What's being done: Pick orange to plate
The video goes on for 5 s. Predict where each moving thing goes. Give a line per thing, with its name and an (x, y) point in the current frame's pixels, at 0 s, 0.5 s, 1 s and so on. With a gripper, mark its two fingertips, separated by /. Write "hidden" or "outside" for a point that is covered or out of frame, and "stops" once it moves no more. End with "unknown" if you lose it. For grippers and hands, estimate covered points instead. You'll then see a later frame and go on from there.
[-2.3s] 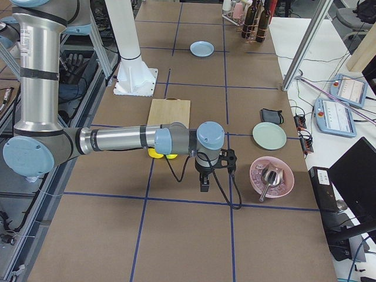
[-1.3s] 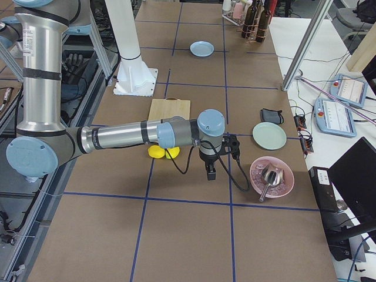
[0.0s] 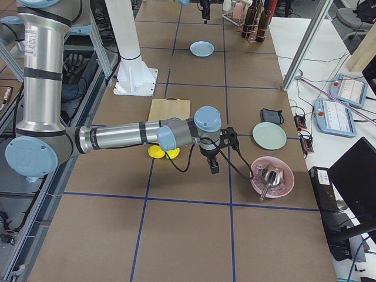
light blue plate: (202, 49) (202, 49) (202, 49) (203, 49) (206, 52) (214, 64) (218, 73) (218, 78) (217, 83) stops
robot's left gripper: (207, 23)/(205, 26) (200, 37)/(200, 40) (202, 43)/(202, 45) (202, 45)/(202, 45) (205, 45)/(205, 45) (215, 57)/(215, 57) (214, 74)/(214, 74) (213, 74)/(214, 77) (217, 54)/(216, 60) (227, 26)/(222, 31) (225, 3)/(219, 8)

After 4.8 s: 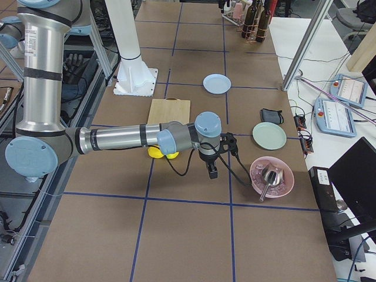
orange: hidden hidden hidden hidden hidden (210, 128) (210, 128) (211, 128) (211, 126) (214, 108) (217, 86)
robot's left gripper: (228, 9)/(223, 14) outside/(212, 1) outside stops
robot's right gripper: (207, 157)/(212, 175) (207, 158)/(212, 176) (208, 156)/(213, 175) (216, 142)/(221, 159) (218, 122)/(222, 135) (211, 118)/(214, 130) (208, 121)/(211, 132) (206, 125)/(210, 136) (209, 123)/(212, 131) (214, 102)/(216, 111) (217, 81)/(217, 89)

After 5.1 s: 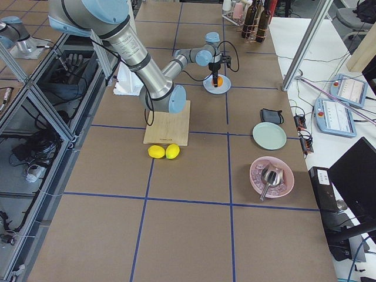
robot's right gripper: (216, 80)/(216, 87) (215, 80)/(215, 87) (217, 80)/(216, 86) (217, 78)/(216, 86) (219, 76)/(219, 84) (226, 80)/(228, 89) (233, 111)/(241, 124) (227, 146)/(235, 162) (208, 171)/(212, 190) (198, 174)/(200, 194) (197, 173)/(199, 193)

